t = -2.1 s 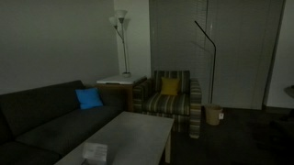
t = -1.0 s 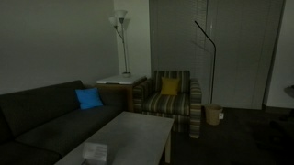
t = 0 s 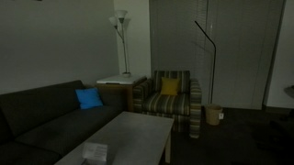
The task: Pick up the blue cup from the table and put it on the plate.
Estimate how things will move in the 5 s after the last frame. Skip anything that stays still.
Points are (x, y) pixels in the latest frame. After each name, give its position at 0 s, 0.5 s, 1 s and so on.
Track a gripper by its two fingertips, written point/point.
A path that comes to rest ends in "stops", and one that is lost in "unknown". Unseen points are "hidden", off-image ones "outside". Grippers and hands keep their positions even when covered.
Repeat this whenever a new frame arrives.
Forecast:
gripper: outside (53, 25)/(31, 22) (51, 34)/(29, 30) (53, 73)/(33, 70) (59, 82)/(41, 80) (72, 80)/(57, 81) (68, 89)/(53, 91) (64, 93)/(49, 94) (54, 118)/(38, 118) (50, 137)/(31, 138) (51, 135)/(33, 135)

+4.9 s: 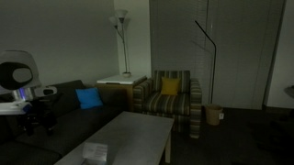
gripper: (51, 135)/(33, 135) (53, 143)/(35, 143) (51, 151)/(31, 152) (45, 160)/(24, 162) (43, 162)/(21, 163) outside outside outside outside outside outside

